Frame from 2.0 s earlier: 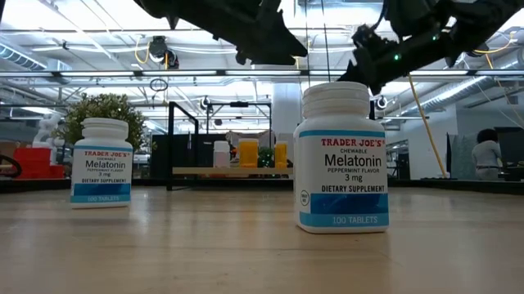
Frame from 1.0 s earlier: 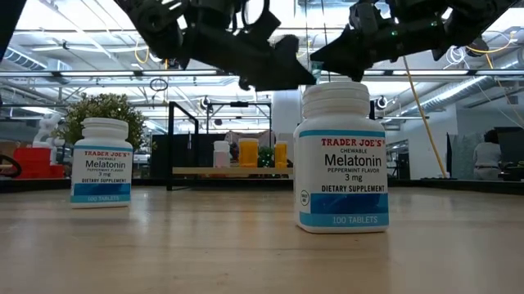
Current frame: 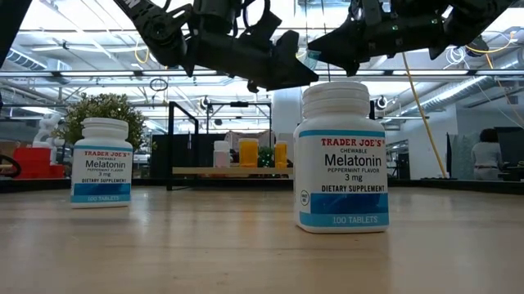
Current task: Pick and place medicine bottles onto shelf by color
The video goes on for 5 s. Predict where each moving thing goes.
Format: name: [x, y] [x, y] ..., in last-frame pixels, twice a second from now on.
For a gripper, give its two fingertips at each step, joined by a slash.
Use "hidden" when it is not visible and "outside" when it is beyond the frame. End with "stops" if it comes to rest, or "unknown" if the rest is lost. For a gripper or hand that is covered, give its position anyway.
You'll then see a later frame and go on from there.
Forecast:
small teal pill bottle: [311, 61] [311, 64] [311, 66] [311, 75] [310, 87] [307, 95] [304, 98] [303, 99] [302, 101] [302, 101] hidden
robot's left gripper: [310, 80]/[318, 77] [311, 81]/[317, 79] [311, 84]/[316, 82] [309, 98]/[314, 98] [307, 105]/[311, 106] [303, 114]/[306, 116] [301, 118]/[304, 120] [299, 120]/[303, 122] [299, 120]/[302, 122] [299, 119]/[304, 121] [286, 101]/[295, 102]
robot's right gripper: [307, 47]/[307, 54] [308, 49]/[307, 56] [315, 52]/[314, 61] [324, 60]/[322, 74] [326, 80]/[325, 93] [316, 87]/[315, 100] [311, 91]/[311, 99] [309, 91]/[309, 99] [307, 92]/[308, 96] [307, 92]/[308, 96] [316, 90]/[316, 94]

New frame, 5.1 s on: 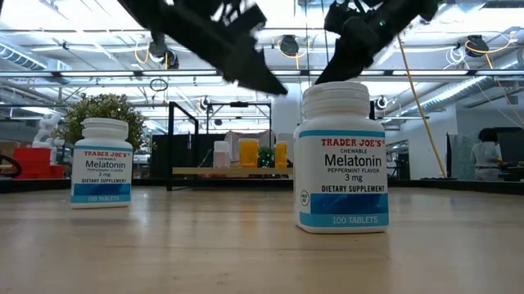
robot's left gripper: [280, 95]/[287, 95] [270, 83]/[274, 80] [267, 87]/[271, 84] stops
robot's right gripper: [317, 86]/[317, 89] [316, 90]/[317, 91] [319, 119]/[320, 119] [320, 120]/[320, 120] [324, 137]/[323, 137] [329, 139]/[327, 138] [326, 140]/[325, 140] stops

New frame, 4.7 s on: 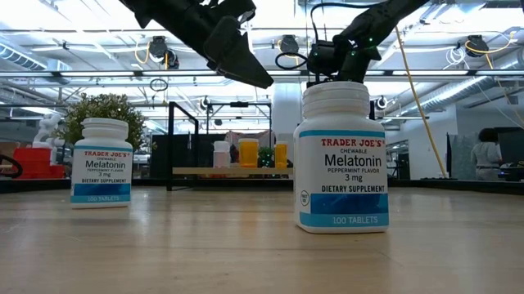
robot's left gripper: [268, 86]/[272, 83] [268, 86]/[272, 83] [274, 75]/[278, 71] [288, 29]/[290, 10] outside [292, 48]/outside [298, 134]/[337, 107] [323, 169]/[352, 163] [322, 176]/[343, 176] [299, 185]/[330, 192] [320, 215]/[338, 221]
robot's right gripper: [327, 143]/[326, 142] [325, 142]/[324, 141] [331, 104]/[330, 104] [345, 35]/[342, 41] [367, 28]/[358, 37] [389, 24]/[376, 37] [378, 14]/[366, 28] [359, 16]/[348, 30] [347, 29]/[338, 42] [347, 33]/[338, 47] [360, 51]/[348, 66]

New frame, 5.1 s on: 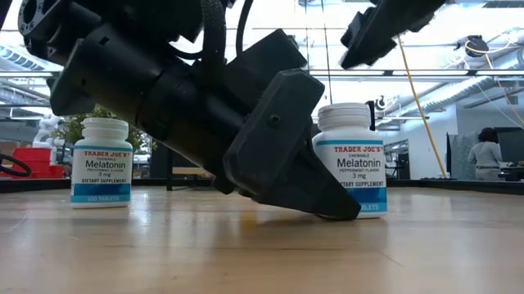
white melatonin bottle: [349, 162] [349, 151] [350, 136] [352, 137] [356, 125] [330, 79] [313, 69] [302, 79] [298, 110] [300, 127] [302, 146]
robot's left gripper: [328, 209]/[346, 214] [330, 196]/[349, 201] [335, 176]/[355, 175] [337, 177]/[357, 174] [330, 174]/[363, 167] [322, 136]/[358, 121] [285, 111]/[302, 104] [285, 114]/[302, 109] [287, 113]/[303, 109] [288, 110]/[304, 105] [289, 109]/[305, 103]
robot's right gripper: [360, 54]/[347, 69] [355, 83]/[331, 108] [361, 90]/[328, 118] [350, 110]/[330, 125] [358, 111]/[337, 124] [333, 55]/[321, 64] [306, 51]/[303, 53] [297, 60]/[294, 63] [295, 105]/[293, 106] [296, 120]/[294, 122] [300, 136]/[297, 137]

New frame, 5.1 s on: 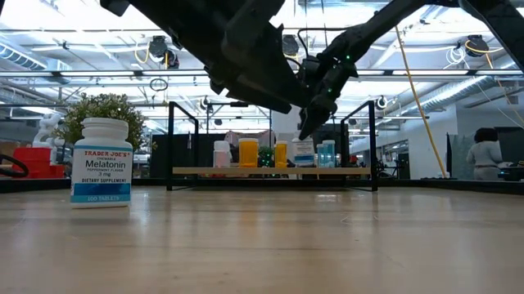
robot's left gripper: [289, 109]/[305, 103] [290, 108]/[306, 102] [289, 108]/[305, 102] [289, 108]/[305, 102] [289, 108]/[305, 102] [289, 108]/[304, 102] [288, 108]/[303, 102] [288, 108]/[303, 102] [288, 108]/[303, 102] [288, 106]/[302, 101] [239, 48]/[241, 29]
robot's right gripper: [300, 138]/[297, 139] [300, 142]/[298, 143] [301, 148]/[298, 149] [300, 148]/[297, 148] [301, 149]/[297, 148] [301, 148]/[297, 148] [299, 146]/[295, 145] [298, 146]/[294, 145] [295, 124]/[291, 123] [300, 63]/[299, 65] [334, 35]/[326, 44]

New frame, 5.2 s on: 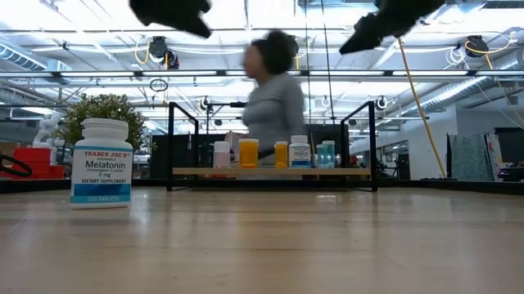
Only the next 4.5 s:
white melatonin bottle: [102, 163] [102, 163] [102, 163] [103, 164] [103, 164] [104, 164] [105, 164] [107, 164] [109, 163] [146, 131]
robot's left gripper: [213, 35]/[212, 12] [126, 74]/[120, 60] [86, 125]/[74, 115] [90, 161]/[86, 152] [91, 175]/[87, 171] [88, 179]/[79, 178] [95, 201]/[88, 208] [108, 197]/[103, 204] [111, 199]/[107, 204] [138, 180]/[136, 182]
robot's right gripper: [352, 41]/[340, 51] [364, 56]/[348, 65] [365, 55]/[350, 65] [365, 55]/[350, 65] [365, 55]/[350, 65] [365, 55]/[350, 65] [365, 55]/[350, 65] [363, 52]/[348, 63] [362, 51]/[347, 62] [342, 51]/[336, 64]

